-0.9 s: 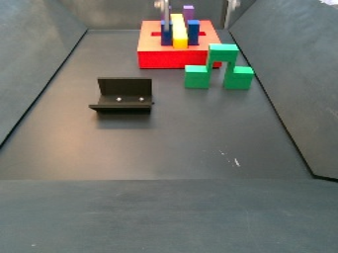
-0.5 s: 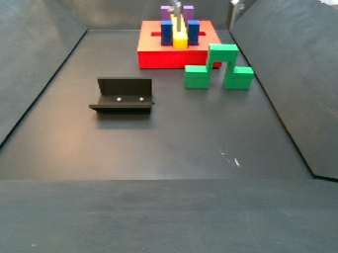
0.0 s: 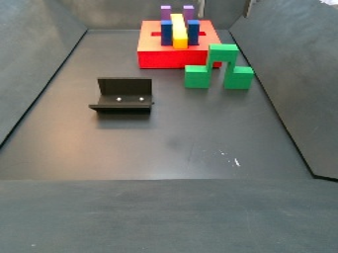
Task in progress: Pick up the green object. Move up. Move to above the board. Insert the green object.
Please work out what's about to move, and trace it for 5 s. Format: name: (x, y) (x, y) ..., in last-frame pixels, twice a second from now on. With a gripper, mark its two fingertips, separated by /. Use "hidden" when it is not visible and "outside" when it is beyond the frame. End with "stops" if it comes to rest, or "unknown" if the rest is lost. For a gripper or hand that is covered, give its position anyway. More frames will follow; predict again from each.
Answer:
green arch-shaped block: (219, 68) (219, 68) (219, 68) (219, 68) (219, 68) (219, 68) (220, 67) (220, 65) (221, 63) (222, 63) (224, 56)
gripper: (200, 15)/(242, 16) (202, 30)/(241, 30) (204, 39)/(242, 39) (201, 41)/(238, 41) (203, 44)/(240, 44) (203, 52)/(239, 51) (204, 61)/(239, 60) (213, 60)/(228, 60) (213, 58)/(229, 58) (214, 56)/(230, 56) (214, 52)/(230, 52)

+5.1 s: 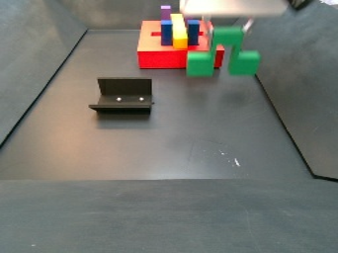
green arch-shaped block: (224, 52) (237, 5) hidden hidden hidden hidden (174, 5) (175, 5) (177, 6) (179, 9) (178, 14)
gripper: (216, 44)/(233, 44) outside outside outside outside outside outside outside outside outside (170, 5)/(183, 5)

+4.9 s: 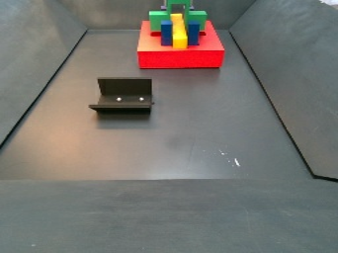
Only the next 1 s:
green arch-shaped block: (178, 13) (179, 17) (179, 20)
gripper: (170, 5)/(183, 5) (171, 9)/(184, 8) (172, 13)/(185, 13)

